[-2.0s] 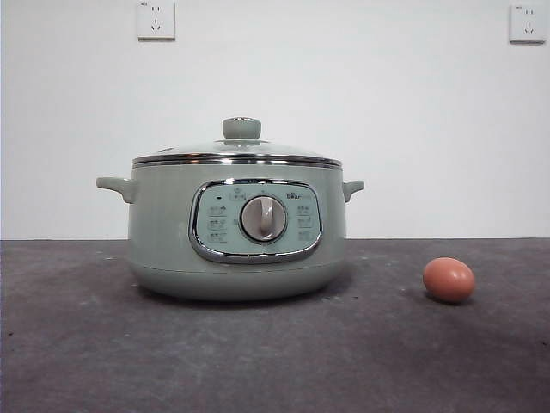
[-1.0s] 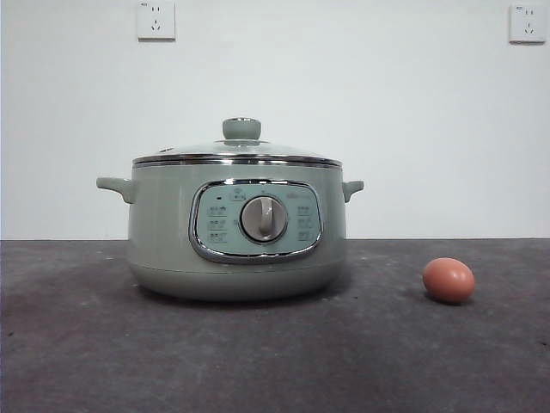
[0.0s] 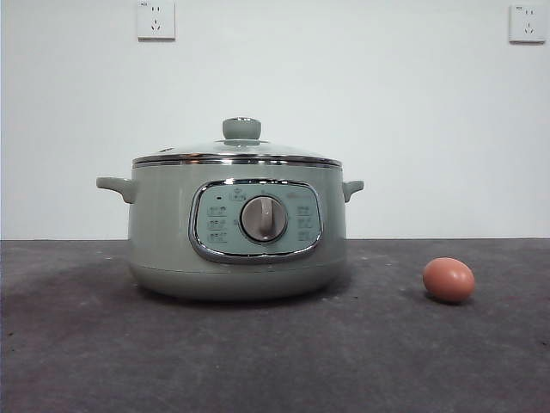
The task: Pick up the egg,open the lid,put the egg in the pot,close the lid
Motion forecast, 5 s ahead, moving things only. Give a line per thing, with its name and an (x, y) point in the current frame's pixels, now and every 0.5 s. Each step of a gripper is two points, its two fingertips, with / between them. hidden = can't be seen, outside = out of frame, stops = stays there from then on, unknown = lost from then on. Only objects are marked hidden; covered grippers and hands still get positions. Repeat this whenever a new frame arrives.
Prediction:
glass pot lid with knob: (237, 148) (237, 148) (237, 148) (237, 148) (237, 148) (231, 127) (210, 52) hidden hidden hidden hidden
brown egg: (449, 280) (449, 280) (449, 280) (449, 280) (449, 280) (449, 280) (449, 280) (449, 280) (450, 280) (456, 280) (423, 131)
left gripper: outside outside (213, 100)/(263, 79) (218, 130)/(265, 116) (223, 138)/(261, 131) (225, 136)/(259, 132) outside outside outside outside outside
right gripper: outside outside outside outside outside outside (462, 69)/(536, 104) (436, 170)/(513, 192) (414, 266)/(485, 272) (429, 285)/(481, 282) (401, 136)/(446, 133)

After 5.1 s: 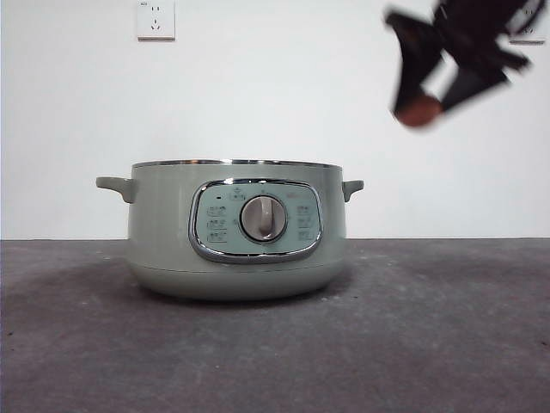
glass pot lid with knob: hidden hidden hidden hidden hidden hidden (176, 49) (217, 108) (229, 119) (232, 141) (236, 148)
brown egg: (418, 110) (259, 96) hidden hidden hidden hidden hidden hidden hidden hidden hidden
left gripper: outside outside outside outside outside outside (156, 20)/(204, 13) (203, 88)/(239, 79) (215, 102)/(249, 93) (220, 127)/(255, 121) (225, 136)/(260, 131)
right gripper: (396, 114)/(441, 112) (237, 99)/(276, 108) (231, 195)/(269, 198) (228, 219)/(271, 222) outside outside outside outside outside outside outside

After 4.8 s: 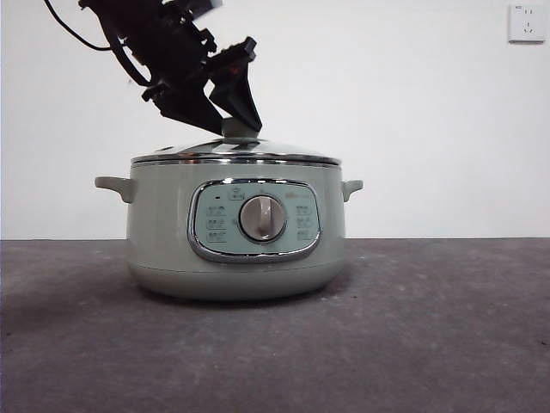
left gripper: (225, 136)/(260, 131) (225, 137)/(260, 132) (223, 137)/(261, 132) (223, 130)/(265, 119) (205, 75)/(248, 54) (173, 2)/(218, 0) outside outside outside outside outside

